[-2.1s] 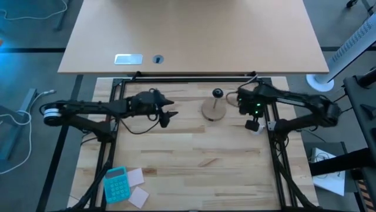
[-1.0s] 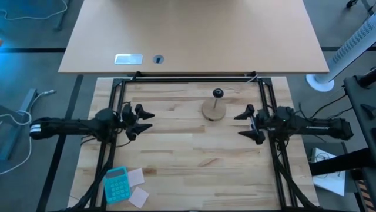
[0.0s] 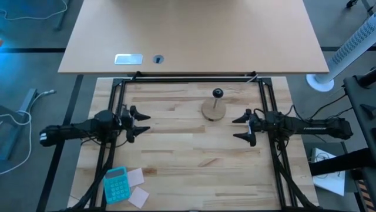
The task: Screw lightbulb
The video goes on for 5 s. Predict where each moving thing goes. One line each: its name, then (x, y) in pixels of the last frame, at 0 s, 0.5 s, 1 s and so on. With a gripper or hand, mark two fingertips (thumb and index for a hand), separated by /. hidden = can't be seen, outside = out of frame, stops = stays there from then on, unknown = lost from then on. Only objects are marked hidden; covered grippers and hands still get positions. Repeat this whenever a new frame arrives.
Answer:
robot's left gripper: (151, 118)/(150, 127) (153, 121)/(153, 130) (153, 124)/(154, 133) stops

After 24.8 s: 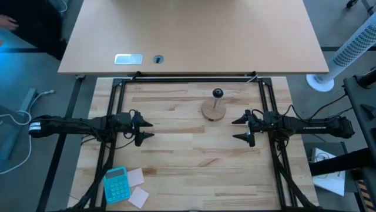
human hand: (16, 21)/(18, 26) (19, 77)/(22, 81) (22, 133)/(26, 136) (24, 167)/(28, 169) outside outside outside outside outside outside outside

